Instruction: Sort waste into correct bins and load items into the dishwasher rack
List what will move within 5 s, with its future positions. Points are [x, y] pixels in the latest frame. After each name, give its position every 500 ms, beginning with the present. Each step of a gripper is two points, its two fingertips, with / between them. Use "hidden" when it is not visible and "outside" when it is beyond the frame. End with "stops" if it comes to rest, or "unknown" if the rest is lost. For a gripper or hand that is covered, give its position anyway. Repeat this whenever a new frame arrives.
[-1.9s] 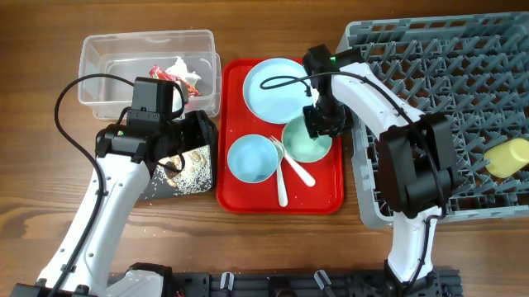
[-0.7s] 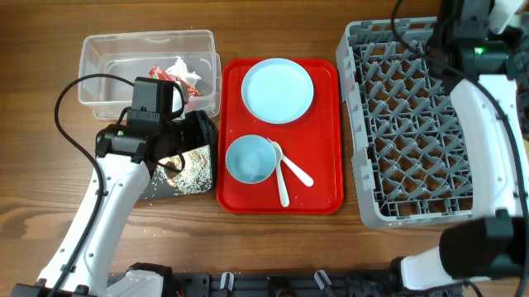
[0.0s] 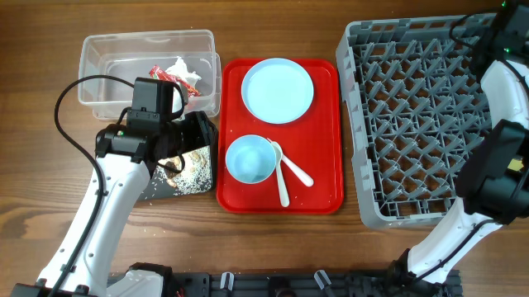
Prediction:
light blue plate: [278, 91] [278, 91] [278, 91] [278, 91] [278, 91] [276, 93] [274, 96] [272, 99] [375, 26] hidden hidden
robot's left gripper: [193, 136]/[214, 129] [193, 136]/[214, 129] [193, 136]/[214, 129] [193, 137]/[214, 129] [193, 137]/[215, 128] [186, 144]/[215, 133] stops
robot's right gripper: outside outside outside [523, 57]/outside [478, 52]/[521, 52] [314, 69]/[346, 66] [302, 96]/[322, 97] [307, 98]/[308, 98] outside outside [496, 36]/[496, 36]

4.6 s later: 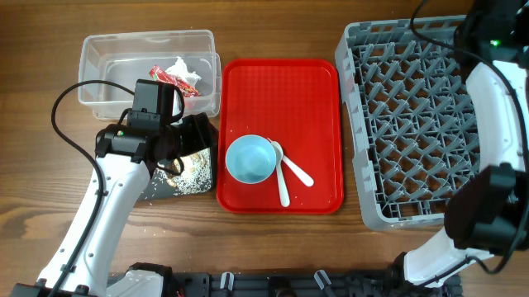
light blue bowl: [250, 158] [250, 158] [250, 158] [250, 158] [250, 158] [261, 142] [379, 25] [399, 41] [419, 58] [406, 66] [393, 74]
robot's left gripper: [185, 144]/[215, 132] [185, 144]/[215, 132] [186, 144]/[213, 133] [146, 168]/[181, 141] [137, 171]/[169, 142] stops
robot's right gripper: outside [487, 36]/[487, 36] [447, 33]/[491, 26] [290, 110]/[317, 104] [270, 159]/[287, 157] [289, 140]/[289, 140] [423, 16]/[424, 16] [452, 34]/[452, 34] [425, 63]/[433, 60] [354, 71]/[387, 67] [292, 151]/[313, 143]

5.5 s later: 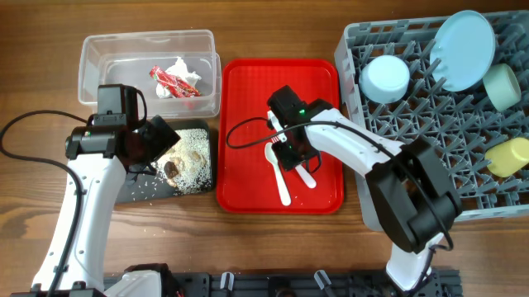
white plastic fork: [294, 161] [314, 136] hidden hidden hidden hidden hidden hidden hidden hidden hidden
white plastic spoon: [278, 173] [278, 173] [278, 173] [278, 173] [280, 173] [295, 163] [354, 118] [372, 143] [378, 155] stops
robot's left gripper: [138, 168]/[170, 139] [140, 168]/[172, 138] [140, 168]/[172, 138] [140, 168]/[172, 138] [140, 168]/[172, 138] [140, 168]/[172, 138] [140, 168]/[172, 139] [161, 154]/[197, 132] [173, 160]/[214, 153] [148, 178]/[192, 174] [136, 196]/[182, 194]
robot's right gripper: [289, 161]/[300, 156] [310, 149]/[312, 148] [381, 117]/[383, 117] [364, 111]/[384, 110] [279, 150]/[297, 144] [290, 164]/[292, 164] [358, 107]/[360, 107] [371, 138]/[384, 137] [376, 117]/[414, 127] [381, 139]/[424, 143] [377, 152]/[418, 156]

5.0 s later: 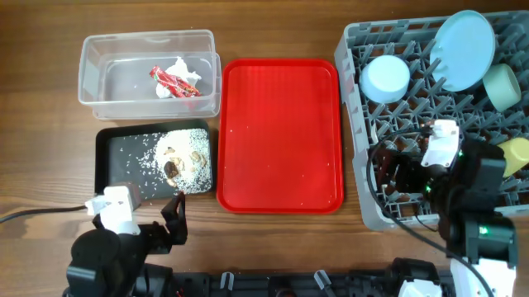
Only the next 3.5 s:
robot's left gripper: [136, 196]/[182, 194] [137, 204]/[183, 201] [137, 204]/[183, 201] [137, 204]/[183, 201] [137, 204]/[183, 201] [137, 205]/[183, 201] [129, 170]/[170, 162] [136, 159]/[178, 156]
robot's right gripper: [377, 152]/[418, 156] [379, 160]/[422, 163] [380, 142]/[427, 136] [371, 150]/[414, 145] stops

